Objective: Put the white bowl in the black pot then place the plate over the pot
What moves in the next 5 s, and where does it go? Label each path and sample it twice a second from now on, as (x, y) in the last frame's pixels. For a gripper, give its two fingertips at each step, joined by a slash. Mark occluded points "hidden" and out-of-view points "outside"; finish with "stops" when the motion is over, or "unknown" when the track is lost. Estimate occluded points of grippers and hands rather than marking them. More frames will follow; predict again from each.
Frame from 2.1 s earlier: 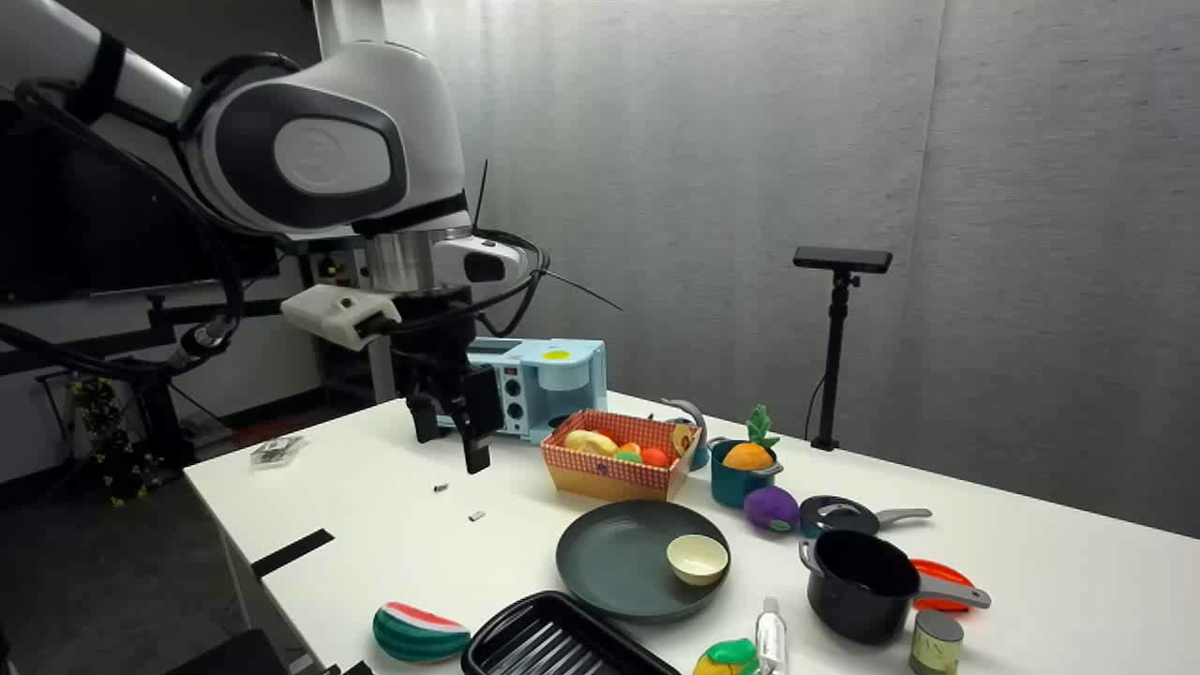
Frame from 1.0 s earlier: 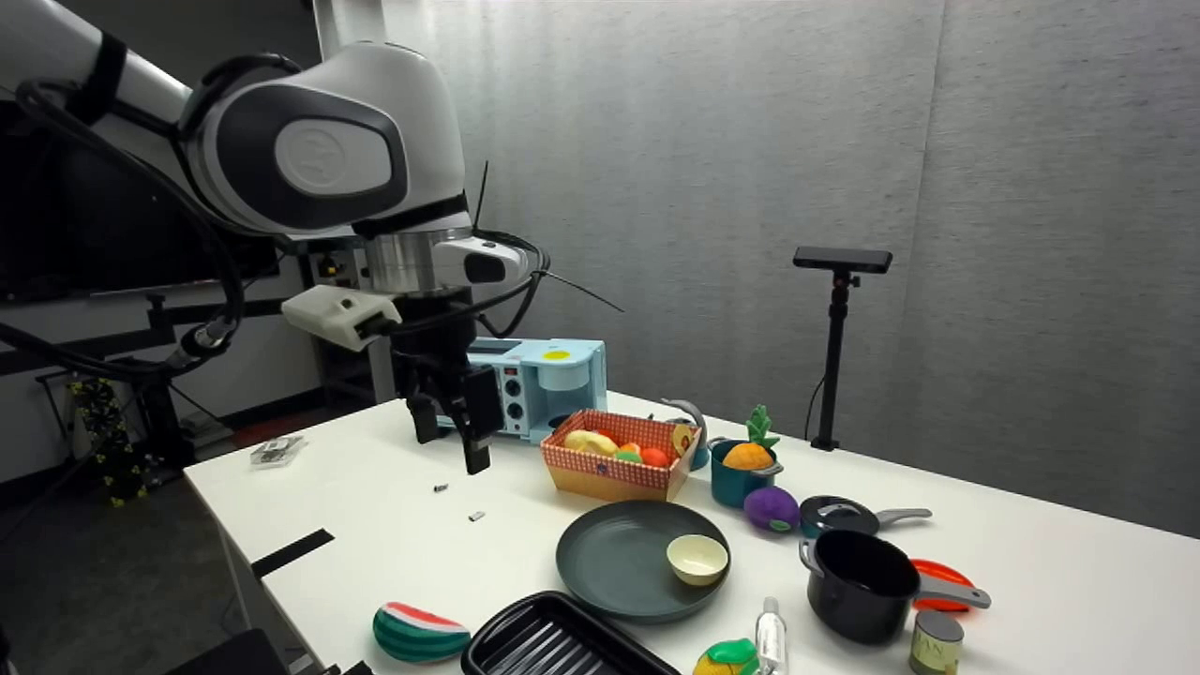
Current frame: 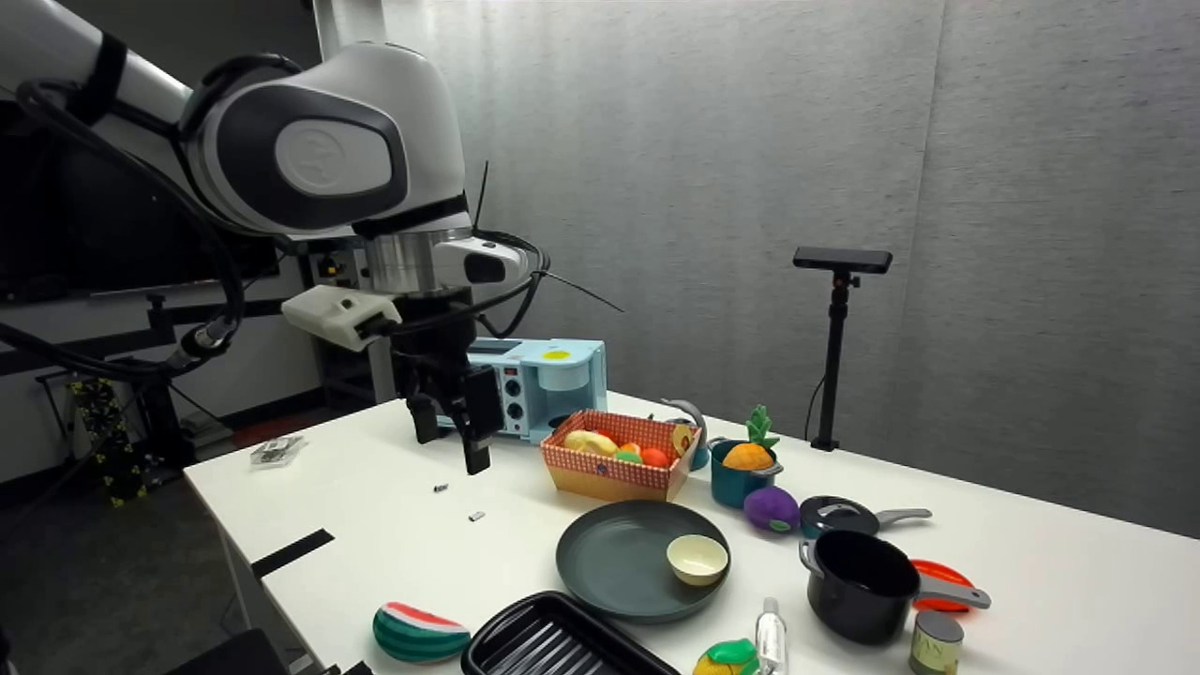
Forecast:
gripper: (479, 467)/(433, 440) (479, 467)/(433, 440) (479, 467)/(433, 440) (480, 467)/(433, 441) (500, 472)/(453, 446) (553, 475)/(501, 456) (615, 476)/(562, 458) (661, 493)/(608, 473) (682, 506)/(630, 485) (692, 516)/(642, 496) (703, 530)/(654, 509)

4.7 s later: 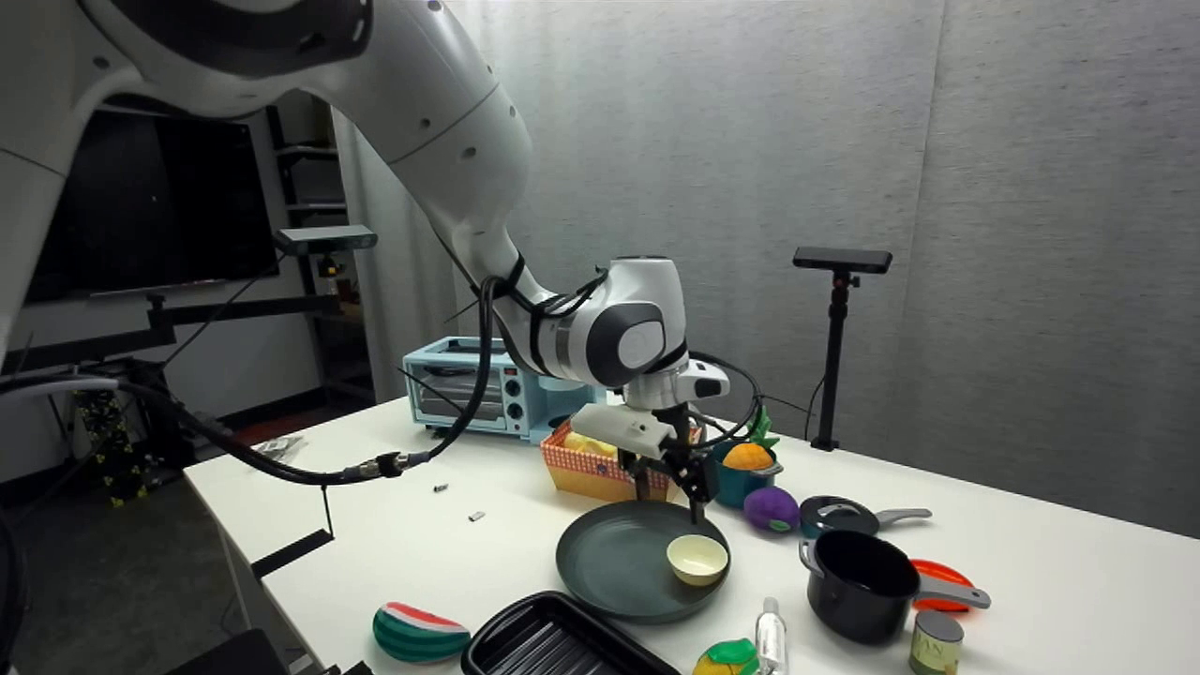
white bowl: (698, 559) (698, 559) (698, 559) (698, 559) (698, 559) (698, 560) (704, 556) (710, 540) (725, 520) (746, 503) (781, 504)
gripper: (696, 520)/(646, 500) (707, 537)/(659, 515) (713, 548)/(664, 525) (698, 553)/(650, 531) (695, 559)/(655, 539) (687, 563)/(669, 553) (687, 554)/(683, 552) (690, 537)/(688, 536) (697, 515)/(695, 513) (726, 497)/(723, 495) (760, 496)/(758, 494)

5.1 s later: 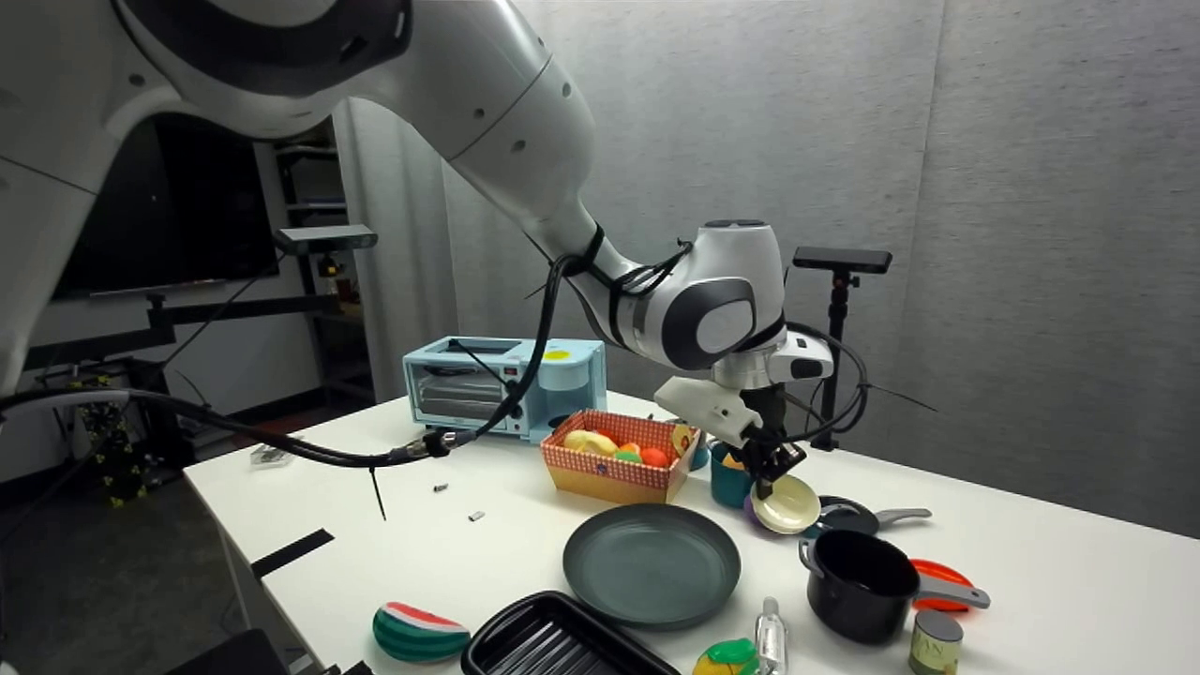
white bowl: (786, 504) (808, 508) (828, 508) (847, 509) (855, 525) (854, 556) (851, 583) stops
gripper: (764, 496)/(761, 495) (787, 500)/(784, 498) (807, 498)/(805, 497) (827, 500)/(824, 498) (839, 508)/(837, 506) (846, 522)/(824, 507) (858, 526)/(808, 492) (823, 524)/(775, 490) (788, 534)/(742, 501) (775, 557)/(729, 523) (758, 577)/(711, 540)

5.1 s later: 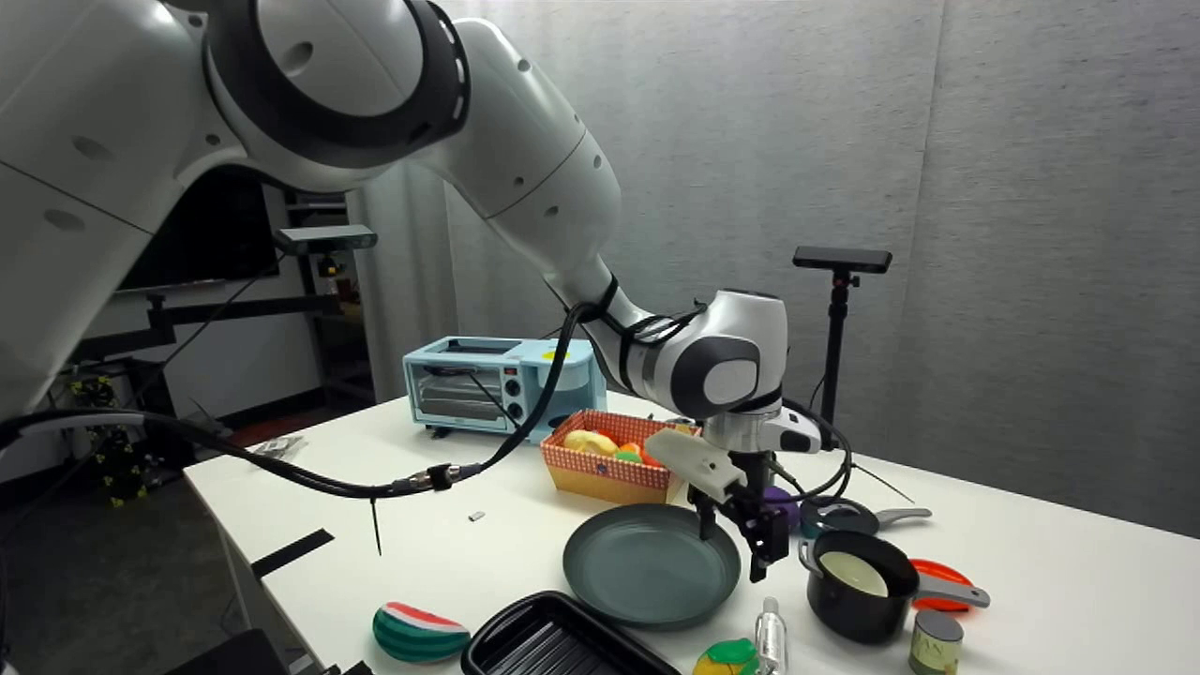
dark gray plate: (651, 564) (651, 564) (651, 564) (651, 564) (651, 564) (651, 564) (664, 559) (672, 548) (680, 538) (693, 526) (714, 510)
gripper: (756, 579)/(709, 542) (763, 587)/(713, 550) (761, 607)/(709, 568) (754, 615)/(703, 576) (753, 622)/(702, 582) (744, 628)/(709, 600) (735, 610)/(724, 602) (743, 586)/(735, 581) (753, 554)/(749, 551) (762, 532)/(759, 530) (782, 512)/(779, 509)

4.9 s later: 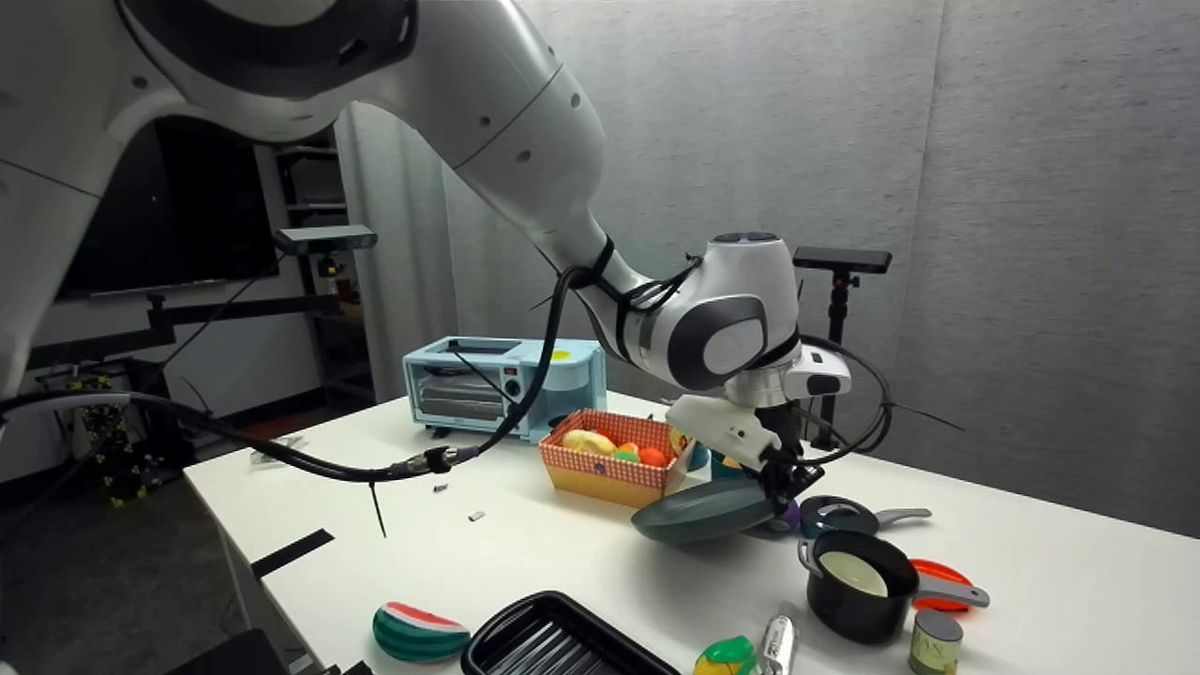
dark gray plate: (711, 512) (737, 498) (772, 481) (808, 464) (831, 464) (843, 480) (854, 496) (850, 516) (834, 535) (808, 545) (745, 575)
gripper: (779, 515)/(776, 512) (806, 505)/(803, 503) (844, 486)/(840, 483) (875, 478)/(872, 475) (897, 480)/(894, 477) (908, 487)/(905, 484) (905, 525)/(902, 521) (897, 553)/(894, 549) (873, 580)/(870, 576) (861, 584)/(857, 578) (840, 631)/(815, 585)

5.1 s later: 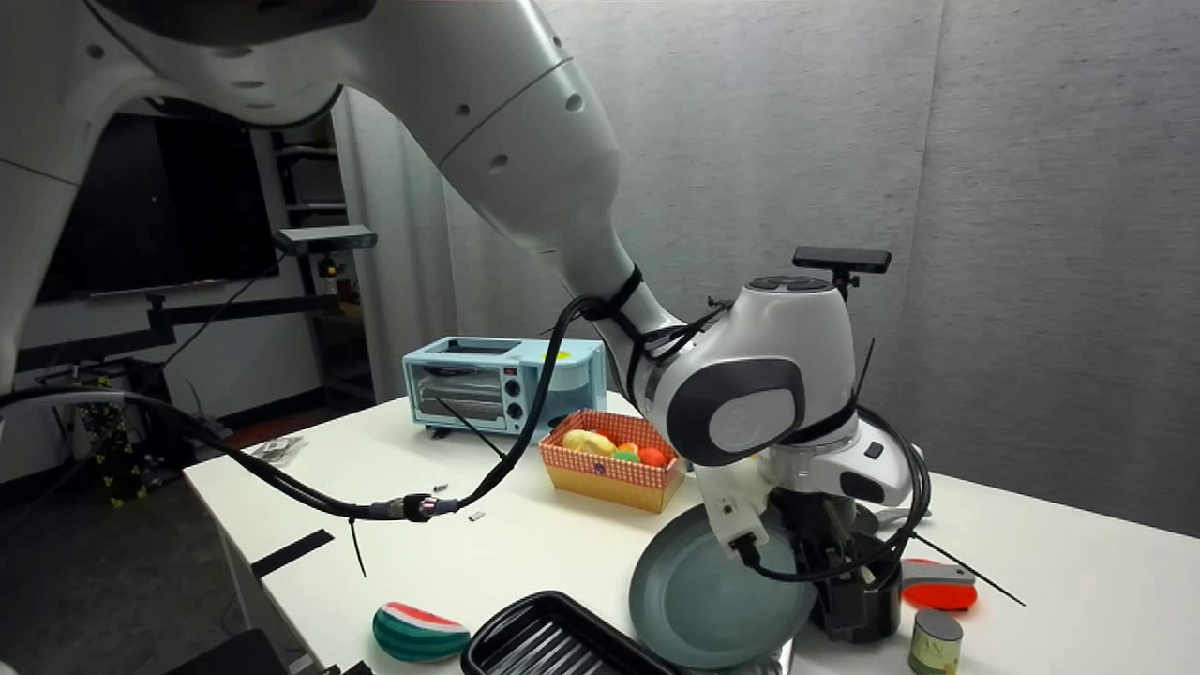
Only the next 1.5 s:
dark gray plate: (724, 585) (711, 583) (688, 579) (684, 578)
gripper: (837, 636)/(808, 581) (828, 644)/(794, 577) (785, 630)/(747, 571) (699, 589)/(653, 541)

